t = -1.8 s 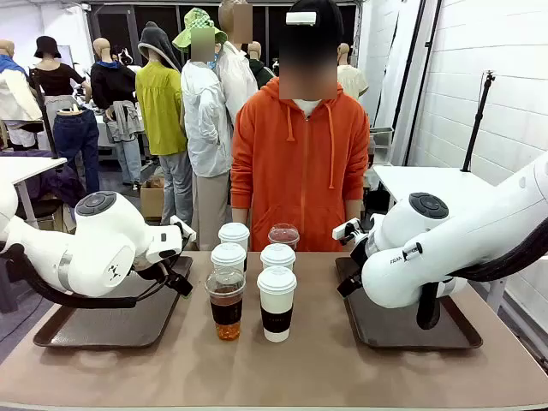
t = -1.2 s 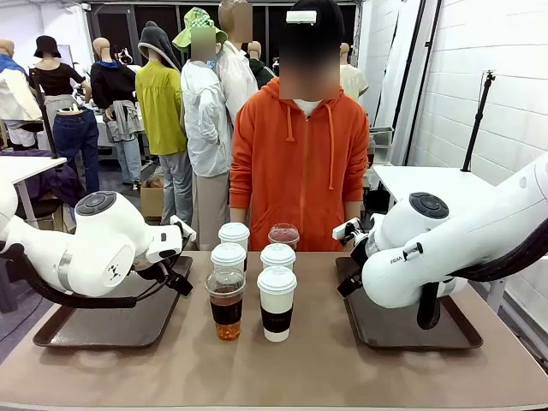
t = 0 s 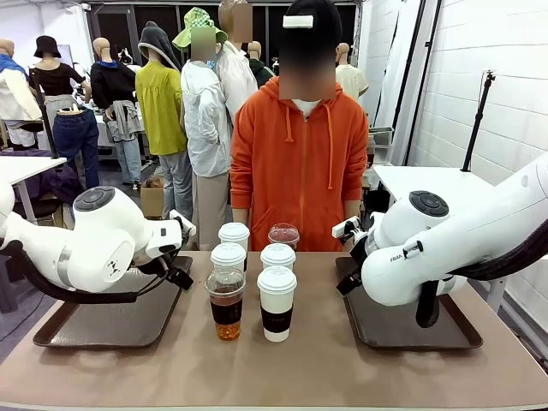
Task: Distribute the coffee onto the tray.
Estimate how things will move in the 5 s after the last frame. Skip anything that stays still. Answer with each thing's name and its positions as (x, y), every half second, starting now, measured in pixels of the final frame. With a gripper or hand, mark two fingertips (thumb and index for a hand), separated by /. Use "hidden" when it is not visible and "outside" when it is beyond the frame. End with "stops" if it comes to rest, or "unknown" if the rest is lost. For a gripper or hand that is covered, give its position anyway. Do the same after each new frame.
white lidded paper cup with black sleeve: (235, 253) (235, 253) (235, 253) (235, 253) (235, 253) (235, 253) (235, 253) (235, 253) (235, 253) (232, 250) (207, 229)
hand on the left: (245, 253)/(240, 264) (245, 253)/(240, 264) (245, 253)/(240, 264) (245, 253)/(240, 264) (245, 253)/(240, 264) (245, 253)/(240, 264) (245, 240)/(237, 250) (249, 226)/(231, 231) (251, 226)/(227, 231) (248, 227)/(222, 235) (223, 203)/(196, 210)
hand on the right: (345, 244)/(349, 255) (344, 245)/(348, 256) (344, 247)/(348, 258) (344, 248)/(348, 259) (344, 250)/(347, 260) (343, 251)/(347, 261) (340, 251)/(343, 261) (339, 251)/(343, 261) stops
robot's left gripper: (192, 292)/(168, 277) (190, 265)/(165, 249) (187, 250)/(162, 233) (185, 246)/(160, 230) (187, 237)/(169, 222) (181, 231)/(166, 217) stops
robot's right gripper: (365, 277)/(341, 292) (367, 252)/(343, 267) (373, 233)/(349, 249) (375, 230)/(353, 246) (375, 222)/(359, 237) (369, 225)/(357, 239) (369, 221)/(357, 235) (370, 222)/(357, 235) (369, 221)/(357, 235) (371, 221)/(358, 235) (380, 210)/(367, 223)

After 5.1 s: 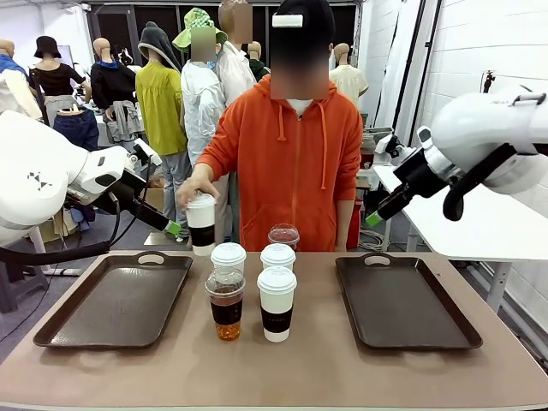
white lidded paper cup with black sleeve: (201, 224) (140, 235) (115, 244) (112, 248) stops
hand on the left: (217, 197)/(190, 204) (152, 209)/(129, 213) (129, 222)/(103, 219) (125, 222)/(101, 223) (182, 219)/(165, 219) (231, 231)/(220, 235) (250, 243)/(241, 249) (241, 246)/(233, 254) (232, 246)/(224, 256) stops
hand on the right: (335, 251)/(338, 261) (335, 251)/(338, 261) (334, 251)/(338, 261) (336, 251)/(340, 261) (342, 251)/(346, 261) (345, 251)/(349, 261) (342, 251)/(346, 261) (332, 249)/(335, 260) (323, 244)/(328, 252) (306, 205)/(310, 214) (280, 225)/(293, 238)
robot's right gripper: (382, 208)/(370, 221) (388, 200)/(380, 214) (386, 196)/(387, 214) (384, 203)/(388, 221) (383, 203)/(388, 221) (379, 210)/(384, 227) (368, 223)/(374, 238) (360, 234)/(365, 250) (350, 237)/(356, 254) (347, 241)/(355, 257) (339, 237)/(344, 252)

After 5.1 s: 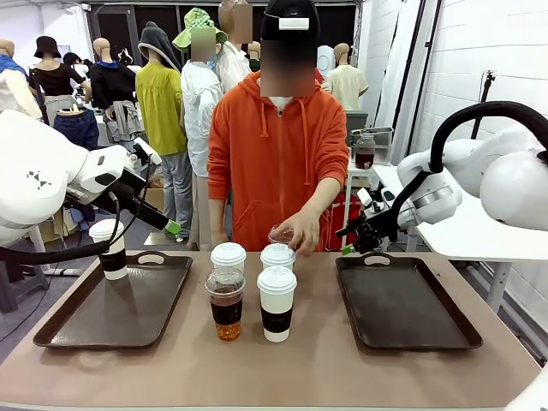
white lidded paper cup with black sleeve: (277, 277) (277, 277) (280, 260) (282, 214) (259, 183) (199, 207) (153, 240) (154, 250) stops
hand on the left: (230, 243)/(222, 253) (230, 241)/(223, 252) (239, 220)/(229, 230) (267, 173)/(252, 185) (262, 154)/(254, 170) (203, 180)/(183, 190) (165, 214)/(143, 214) (177, 225)/(155, 228) (239, 236)/(231, 242) (245, 243)/(238, 252) (249, 246)/(242, 255)
hand on the right: (275, 233)/(290, 247) (266, 242)/(288, 259) (270, 225)/(292, 245) (274, 178)/(290, 193) (274, 153)/(281, 166) (300, 193)/(304, 207) (329, 247)/(334, 256) (332, 247)/(336, 257) (339, 246)/(344, 256) stops
robot's right gripper: (336, 237)/(341, 252) (319, 243)/(323, 258) (345, 233)/(347, 248) (356, 235)/(358, 249) (358, 235)/(360, 248) (358, 235)/(360, 248) (356, 235)/(357, 249) (332, 240)/(335, 254) (319, 243)/(321, 257) (319, 244)/(321, 257) (313, 246)/(315, 259)

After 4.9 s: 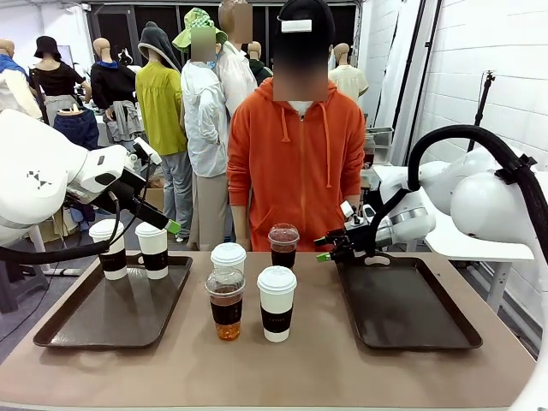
white lidded paper cup with black sleeve: (230, 276) (230, 276) (230, 276) (230, 275) (231, 269) (207, 246) (139, 245) (100, 250) (94, 261) (94, 270) (95, 270)
clear plastic cup of iced coffee: (283, 251) (283, 251) (283, 251) (283, 251) (282, 251) (281, 251) (281, 251) (281, 251) (293, 243) (324, 229) (345, 238)
hand on the left: (250, 246)/(243, 255) (247, 246)/(239, 255) (242, 228)/(233, 237) (242, 219)/(221, 223) (246, 236)/(220, 244) (222, 221)/(193, 231) (152, 216)/(121, 219) (116, 223)/(82, 219) (110, 234)/(76, 232) (110, 238)/(76, 241) (209, 208)/(191, 215)
hand on the right: (344, 244)/(348, 254) (339, 244)/(343, 254) (332, 244)/(336, 254) (330, 244)/(335, 254) (329, 245)/(334, 255) (329, 245)/(333, 255) (328, 245)/(332, 255) (327, 245)/(332, 255) (327, 245)/(331, 255) (331, 246)/(337, 256) (337, 246)/(342, 257)
robot's right gripper: (316, 245)/(318, 259) (304, 246)/(306, 259) (296, 249)/(299, 261) (292, 251)/(295, 263) (285, 252)/(289, 264) (280, 252)/(284, 263) (274, 252)/(278, 263) (272, 253)/(275, 261) (279, 248)/(282, 255) (315, 231)/(320, 238) (339, 238)/(344, 245)

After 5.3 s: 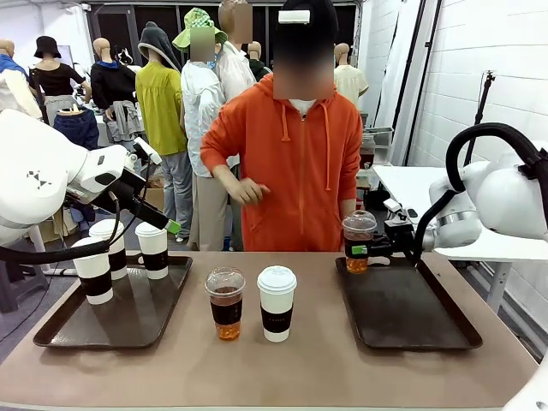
white lidded paper cup with black sleeve: (277, 304) (277, 304) (277, 304) (277, 304) (277, 304) (277, 304) (279, 298) (281, 290) (280, 267) (275, 219) (274, 213)
clear plastic cup of iced coffee: (358, 242) (363, 248) (365, 251) (365, 252) (364, 252) (364, 253) (366, 254) (368, 256) stops
hand on the left: (269, 190)/(259, 199) (257, 225)/(247, 229) (247, 233)/(237, 238) (241, 237)/(232, 244) (235, 241)/(227, 248) (230, 244)/(223, 253) (229, 244)/(222, 253) (229, 242)/(222, 250) (244, 224)/(236, 234) (280, 182)/(268, 196) (282, 187)/(275, 200)
hand on the right: (341, 247)/(345, 257) (350, 247)/(354, 257) (348, 247)/(353, 258) (328, 251)/(337, 262) (304, 256)/(318, 267) (280, 260)/(299, 272) (276, 263)/(294, 278) (276, 266)/(292, 285) (276, 251)/(287, 270) (276, 212)/(276, 224) (276, 211)/(274, 222)
robot's right gripper: (348, 243)/(352, 251) (354, 249)/(358, 257) (355, 252)/(358, 261) (355, 252)/(357, 261) (355, 251)/(358, 262) (357, 251)/(360, 261) (367, 255)/(370, 265) (380, 260)/(382, 270) (388, 262)/(389, 272) stops

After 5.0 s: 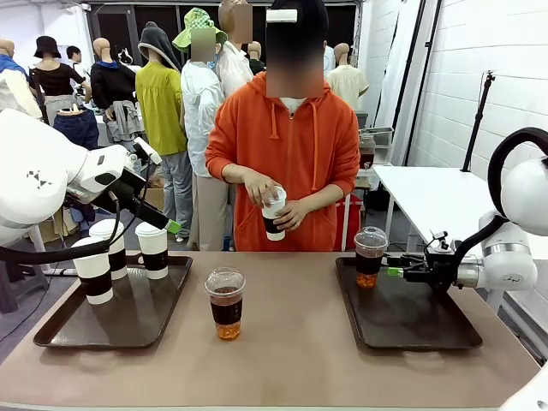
white lidded paper cup with black sleeve: (274, 213) (227, 213) (180, 212) (156, 222) (147, 240) (138, 258) (136, 265) stops
hand on the left: (282, 187)/(275, 200) (238, 186)/(222, 193) (194, 186)/(169, 185) (171, 197)/(142, 196) (163, 217)/(131, 219) (154, 236)/(120, 242) (155, 240)/(121, 246) (199, 220)/(175, 226) (258, 207)/(248, 214) (254, 232)/(245, 236) (253, 235)/(244, 241)
hand on the right: (276, 211)/(274, 222) (292, 222)/(292, 232) (308, 234)/(310, 243) (318, 241)/(320, 249) (323, 244)/(327, 253) (329, 247)/(333, 256) (330, 247)/(335, 257) (333, 246)/(338, 255) (340, 243)/(345, 253) (348, 241)/(352, 251) (350, 241)/(355, 251)
robot's right gripper: (387, 261)/(389, 271) (385, 269)/(388, 280) (364, 274)/(369, 288) (339, 277)/(343, 293) (319, 280)/(320, 297) (318, 281)/(318, 297) (314, 279)/(314, 295) (288, 280)/(286, 297) (269, 288)/(266, 306) (256, 293)/(254, 311) (246, 296)/(244, 315)

